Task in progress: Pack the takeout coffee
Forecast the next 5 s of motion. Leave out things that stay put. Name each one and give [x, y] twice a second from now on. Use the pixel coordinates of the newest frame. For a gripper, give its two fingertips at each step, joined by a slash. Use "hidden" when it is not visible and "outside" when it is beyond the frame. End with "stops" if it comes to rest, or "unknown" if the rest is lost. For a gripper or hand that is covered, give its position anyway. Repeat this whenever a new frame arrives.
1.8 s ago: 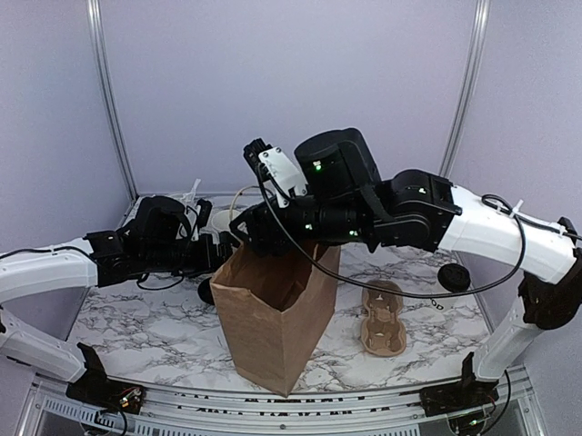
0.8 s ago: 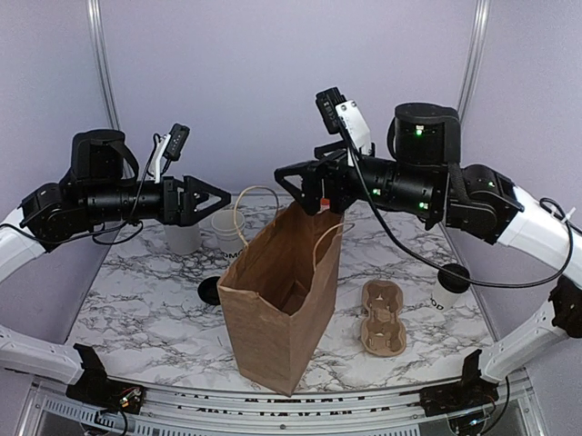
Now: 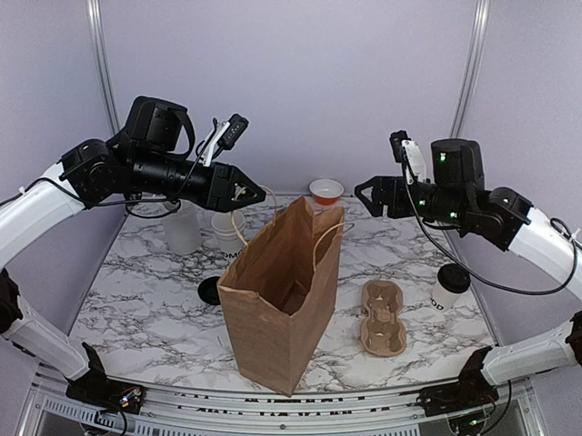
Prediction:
brown paper bag: [280, 298] [280, 298] [281, 298] [284, 280] stops
cardboard cup carrier: [383, 318] [383, 318] [383, 318] [383, 318] [383, 318] [383, 318] [383, 318] [383, 318] [381, 318] [375, 317] [362, 312]
robot's left gripper: [254, 194]/[264, 197] [268, 194]/[268, 194] [262, 198]/[263, 198] [240, 190]/[240, 190] [239, 186]/[241, 186] [231, 183]/[241, 182] [229, 183]/[241, 181] [227, 183]/[240, 181] [222, 179]/[235, 177] stops
robot's right gripper: [356, 190]/[386, 189] [357, 268]/[375, 266] [338, 291]/[348, 289] [309, 256]/[319, 255] [342, 248]/[360, 247] [377, 278]/[403, 277] [385, 316]/[413, 317] [378, 314]/[408, 316] [380, 312]/[408, 316] [363, 343]/[393, 344] [353, 320]/[383, 316]

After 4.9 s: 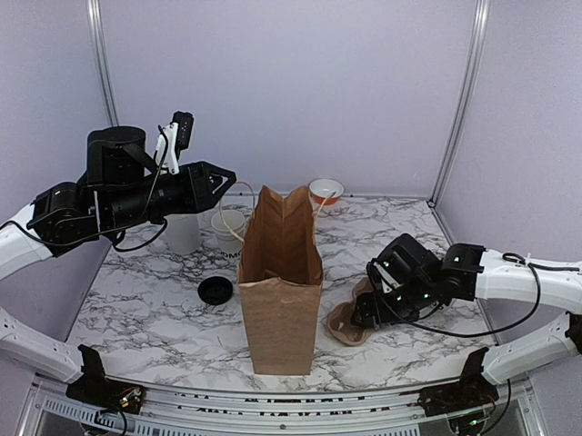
cardboard cup carrier: [362, 312] [362, 312] [362, 312] [361, 307] [359, 298] [356, 290] stops
robot's right gripper: [352, 321]/[383, 318] [358, 305]/[378, 291] [350, 303]/[367, 289] [350, 317]/[365, 304] [346, 298]/[365, 291] [341, 286]/[364, 280] [344, 289]/[365, 283] [344, 285]/[363, 278] [344, 284]/[361, 278] [344, 284]/[361, 277] [346, 288]/[360, 283]

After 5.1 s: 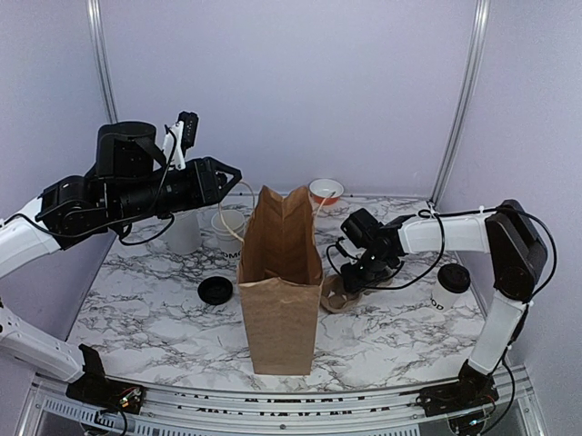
brown paper bag: [281, 279] [281, 279] [281, 279] [281, 278] [277, 273] [271, 278] [283, 283] [285, 284] [285, 284] [300, 284] [309, 283]
cardboard cup carrier: [355, 289] [357, 264] [364, 227] [366, 183] [360, 147] [337, 164] [342, 205] [340, 223] [334, 235] [328, 242] [335, 244]
robot's left gripper: [226, 179]/[239, 174] [231, 170]/[235, 169] [223, 164]/[241, 159] [235, 196]/[241, 196] [257, 174]/[257, 174] [274, 181]/[274, 181] [285, 182]/[285, 182] [288, 180]/[289, 180] [290, 183]/[290, 183] [294, 188]/[294, 188] [310, 186]/[310, 186]
robot's right gripper: [347, 288]/[358, 283] [353, 263]/[361, 260] [366, 222]/[376, 220] [377, 176]/[387, 174] [366, 136]/[377, 134] [336, 155]/[345, 150] [337, 192]/[339, 185] [341, 218]/[339, 212] [330, 227]/[328, 222] [322, 234]/[324, 229] [333, 234]/[337, 229]

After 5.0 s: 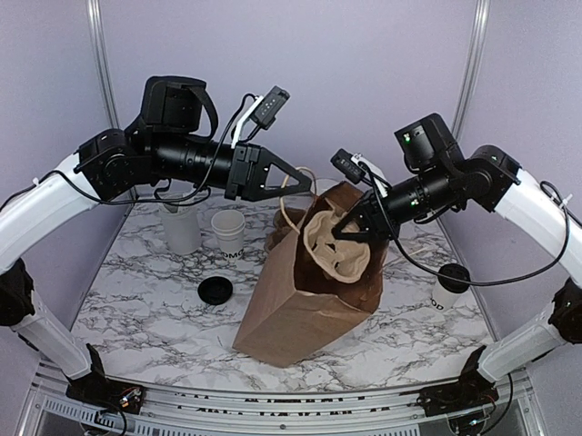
brown paper bag: [309, 283] [302, 281] [293, 278] [282, 277] [270, 276] stops
cardboard cup carrier: [336, 244] [319, 243] [303, 243] [289, 245] [276, 247] [275, 247] [275, 247] [275, 247] [275, 247] [273, 249] [272, 253]
robot's left gripper: [310, 184]/[310, 184] [287, 184]/[287, 184] [269, 177]/[269, 177] [251, 177]/[251, 177] [239, 178]/[239, 178] stops
robot's right gripper: [334, 235]/[337, 229] [322, 238]/[326, 232] [305, 235]/[310, 229] [293, 235]/[297, 230] [280, 236]/[285, 231] [279, 236]/[284, 231] [280, 235]/[284, 230] [280, 235]/[284, 230] [280, 235]/[284, 230] [279, 237]/[284, 232] [277, 241]/[282, 235]

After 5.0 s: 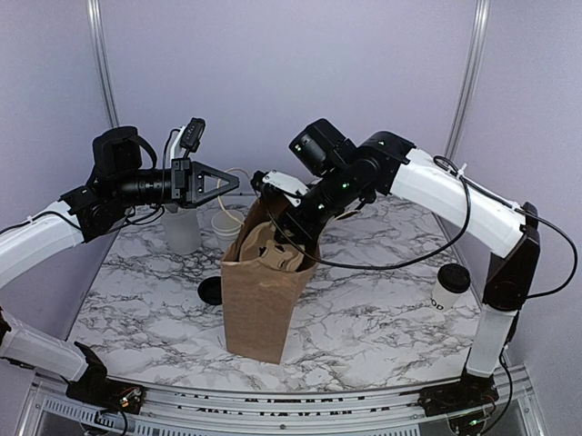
brown paper bag: [267, 276] [271, 275] [269, 275] [264, 274] [261, 272] [258, 271] stops
cardboard cup carrier: [272, 253] [277, 263] hidden hidden hidden hidden hidden hidden hidden hidden hidden
robot's left gripper: [237, 182]/[237, 182] [237, 182]/[237, 182] [237, 182]/[237, 182] [237, 182]/[237, 182] [237, 184]/[237, 180] [234, 185]/[238, 174] [221, 181]/[233, 173] [202, 173]/[218, 167] [188, 170]/[209, 165] [185, 174]/[207, 169] [184, 175]/[207, 170]
robot's right gripper: [277, 241]/[282, 235] [273, 241]/[284, 229] [268, 240]/[285, 220] [262, 227]/[285, 203] [261, 177]/[294, 156] [292, 142]/[328, 131] [334, 150]/[371, 144] [389, 176]/[425, 183] [434, 223]/[467, 238] [443, 237]/[476, 250] [442, 248]/[477, 259]

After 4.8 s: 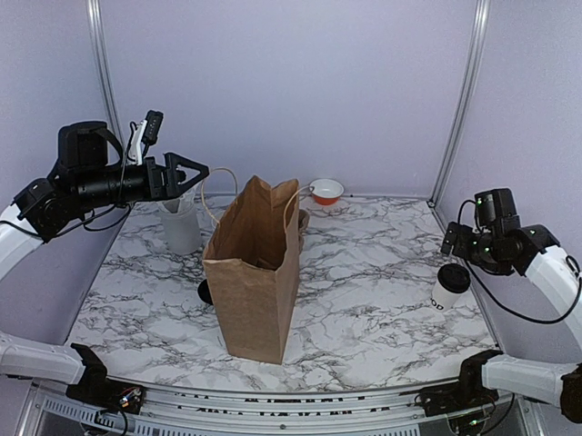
white coffee cup with black lid: [449, 287] [449, 287] [449, 287] [448, 287] [446, 286] [443, 284] [438, 282] [430, 276] [412, 241] [379, 179] [346, 136]
robot's left gripper: [184, 175]/[207, 171] [184, 175]/[207, 170] [185, 174]/[208, 168] [185, 174]/[208, 168] [185, 174]/[208, 168] [185, 174]/[208, 168] [185, 174]/[208, 168] [186, 175]/[209, 169] [194, 180]/[215, 175] [207, 184]/[216, 181] [222, 187]/[222, 187]
robot's right gripper: [445, 241]/[479, 254] [449, 255]/[480, 266] [445, 263]/[472, 272] [445, 264]/[468, 273] [440, 264]/[466, 274] [437, 264]/[462, 273] [428, 264]/[454, 270] [423, 263]/[446, 269] [411, 227]/[433, 233] [378, 163]/[401, 166] [339, 116]/[363, 117]

